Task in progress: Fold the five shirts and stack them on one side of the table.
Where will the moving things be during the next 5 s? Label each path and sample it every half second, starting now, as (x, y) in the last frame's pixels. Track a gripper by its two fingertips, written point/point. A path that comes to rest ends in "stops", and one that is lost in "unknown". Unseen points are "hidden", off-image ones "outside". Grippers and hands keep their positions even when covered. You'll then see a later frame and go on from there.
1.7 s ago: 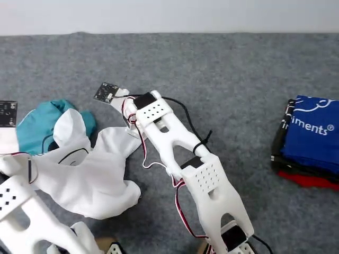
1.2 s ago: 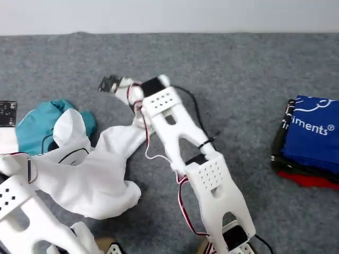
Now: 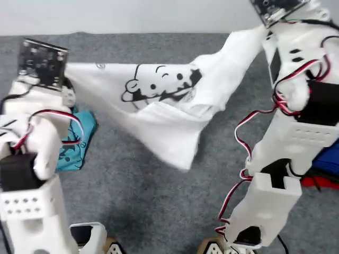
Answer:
white printed T-shirt: (172, 94) (162, 113) (152, 132) (144, 147) (144, 147) (144, 147) (144, 147) (144, 147) (145, 142) (158, 125) (152, 98)
left gripper: (63, 70)/(66, 71) (63, 102)/(66, 103) (63, 134)/(66, 135) (63, 161)/(66, 161) (64, 162)/(67, 162) (65, 163)/(68, 163) (65, 163)/(68, 163) (65, 163)/(68, 163) (59, 153)/(62, 153) (74, 118)/(77, 119) (56, 63)/(59, 69)
right gripper: (263, 30)/(266, 28) (241, 50)/(244, 48) (218, 71)/(222, 68) (196, 96)/(201, 94) (177, 145)/(183, 139) (158, 193)/(165, 184) (152, 210)/(157, 202) (153, 206)/(156, 202) (166, 188)/(169, 185) (198, 128)/(202, 126) (250, 58)/(254, 55)

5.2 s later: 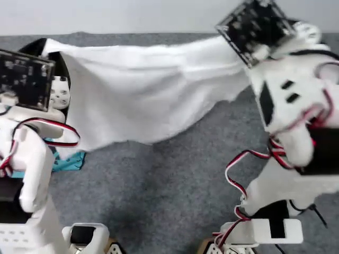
white printed T-shirt: (148, 87) (201, 89) (204, 117) (189, 140) (180, 149) (180, 130) (182, 118) (183, 124) (184, 109) (205, 87) (202, 94)
left gripper: (45, 40)/(49, 48) (70, 41)/(71, 48) (58, 54)/(60, 62) (67, 77)/(69, 85) (89, 80)/(91, 85) (102, 59)/(105, 62) (108, 49)/(111, 52) (112, 68)/(115, 71) (101, 40)/(104, 43) (95, 43)/(96, 49) (71, 60)/(72, 67)
right gripper: (272, 30)/(276, 26) (324, 13)/(331, 9) outside (313, 91)/(315, 86) (280, 83)/(282, 79) (251, 53)/(255, 48) (245, 40)/(248, 35) (248, 57)/(251, 53) (262, 47)/(266, 41) (313, 19)/(320, 10) outside

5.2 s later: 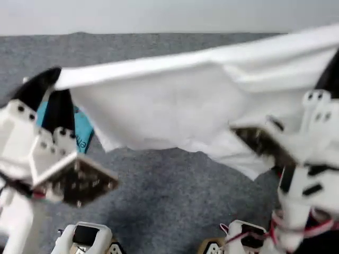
white printed T-shirt: (199, 99) (189, 136) (179, 142) (180, 107) (182, 104) (185, 121) (185, 127) (185, 129) stops
left gripper: (60, 68)/(61, 76) (63, 94)/(64, 101) (99, 84)/(100, 88) (103, 48)/(104, 52) (104, 53)/(105, 57) (105, 94)/(107, 97) (103, 125)/(106, 127) (102, 131)/(106, 134) (101, 129)/(106, 135) (101, 128)/(106, 135) (113, 121)/(122, 125)
right gripper: outside (309, 77)/(314, 71) (251, 71)/(254, 65) (245, 33)/(248, 27) (240, 31)/(244, 26) (241, 72)/(245, 70) (241, 112)/(244, 113) (242, 123)/(248, 126) (245, 127)/(253, 131) (247, 131)/(257, 137) (253, 129)/(263, 133)

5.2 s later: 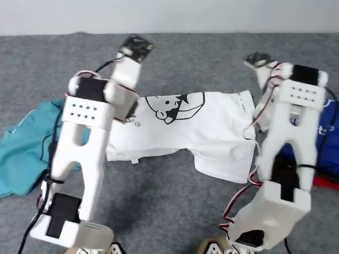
left gripper: (118, 118)/(128, 121) (181, 128)/(190, 134) (225, 151)/(228, 153) (220, 146)/(222, 148) (202, 131)/(204, 134) (190, 118)/(193, 121) (203, 131)/(206, 133) (178, 119)/(181, 121) (188, 116)/(191, 119) (166, 123)/(169, 124) (187, 141)/(189, 148)

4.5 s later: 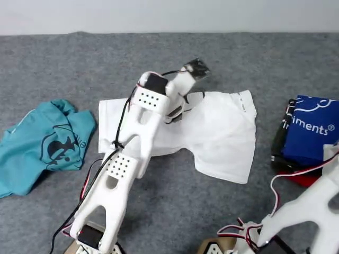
white printed T-shirt: (185, 131) (185, 131) (185, 131) (183, 129) (178, 125) (173, 121) stops
left gripper: (166, 123)/(169, 124) (187, 141)/(189, 148) (208, 160)/(209, 172) (212, 157)/(213, 168) (204, 139)/(207, 147) (197, 122)/(200, 125) (192, 122)/(203, 129) (178, 113)/(189, 117) (182, 116)/(193, 121) (170, 131)/(184, 137) (147, 127)/(164, 132)

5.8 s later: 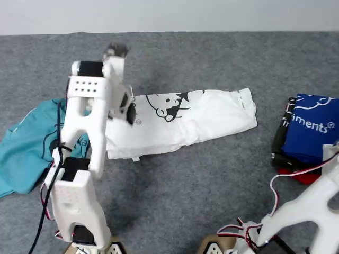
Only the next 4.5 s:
white printed T-shirt: (173, 121) (173, 121) (173, 121) (173, 121) (173, 121) (169, 121) (172, 119) (182, 118) (191, 117) (195, 116)
left gripper: (110, 119)/(132, 125) (106, 127)/(128, 133) (102, 135)/(124, 141) (106, 133)/(125, 138) (110, 130)/(125, 135) (109, 126)/(117, 128) (127, 120)/(130, 122) (158, 115)/(161, 117) (189, 110)/(193, 112) (204, 111)/(208, 112)

